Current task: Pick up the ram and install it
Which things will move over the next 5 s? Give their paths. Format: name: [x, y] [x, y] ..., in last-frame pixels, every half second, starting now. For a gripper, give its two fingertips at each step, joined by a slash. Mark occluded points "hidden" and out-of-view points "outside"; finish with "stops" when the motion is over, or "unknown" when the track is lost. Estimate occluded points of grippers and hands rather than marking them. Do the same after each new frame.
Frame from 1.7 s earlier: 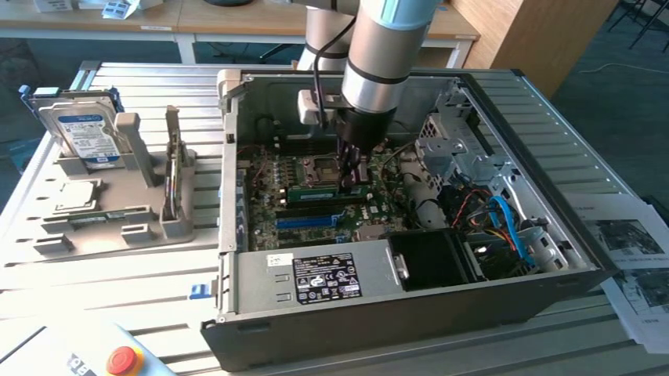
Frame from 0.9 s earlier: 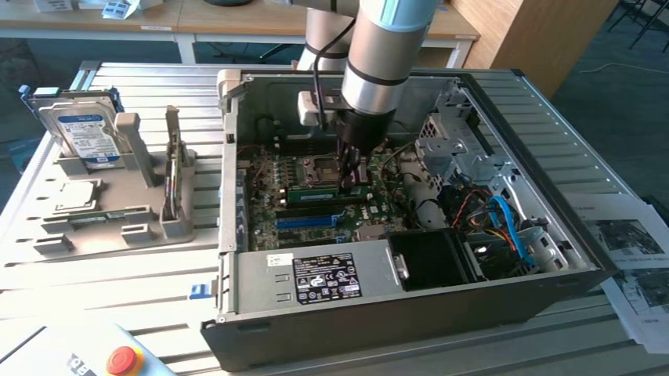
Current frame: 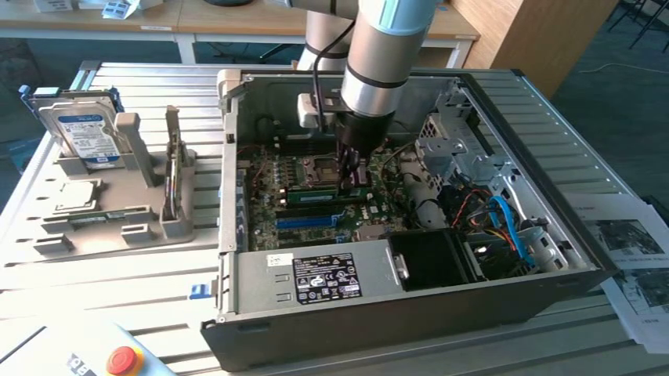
gripper: [342, 192]/[342, 193] [342, 192]/[342, 193] [342, 192]/[342, 193] [341, 189]/[343, 196] [341, 188]/[343, 197] [341, 187]/[343, 197] [341, 186]/[344, 196] [342, 183]/[344, 193] [342, 180]/[345, 190] stops

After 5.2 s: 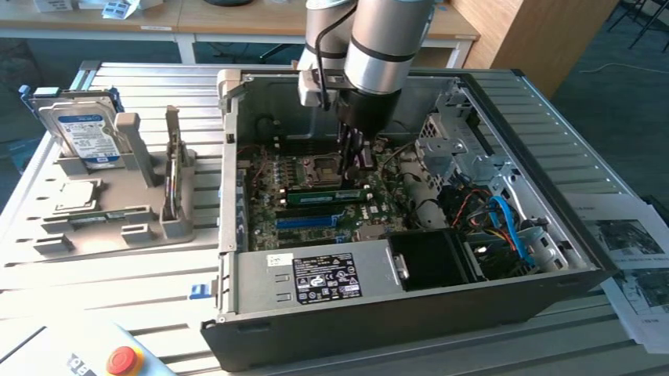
gripper: [344, 174]/[346, 184] [344, 171]/[347, 181] [345, 168]/[347, 178] [345, 164]/[348, 174] [346, 161]/[349, 171] [347, 158]/[349, 168] [347, 155]/[350, 165] [348, 152]/[351, 162] stops

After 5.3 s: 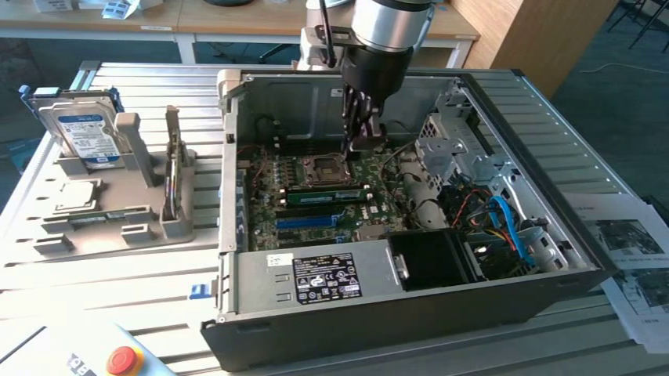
gripper: [348, 150]/[351, 160] [350, 154]/[350, 155] [350, 155]/[350, 155] [350, 155]/[350, 155] [355, 154]/[355, 155] [364, 154]/[364, 154] [373, 153]/[373, 154] [374, 153]/[375, 154] [374, 155]/[374, 155] [373, 158]/[373, 159] [372, 162]/[372, 162]

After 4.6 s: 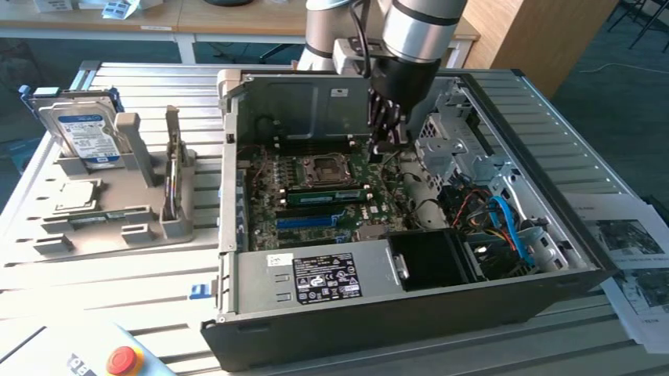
gripper: [373, 159]/[373, 159] [372, 162]/[372, 163] [371, 166]/[371, 166] [370, 168]/[370, 169] [370, 171]/[370, 172] [369, 175]/[369, 175] [368, 178]/[368, 178] [367, 181]/[367, 181] stops

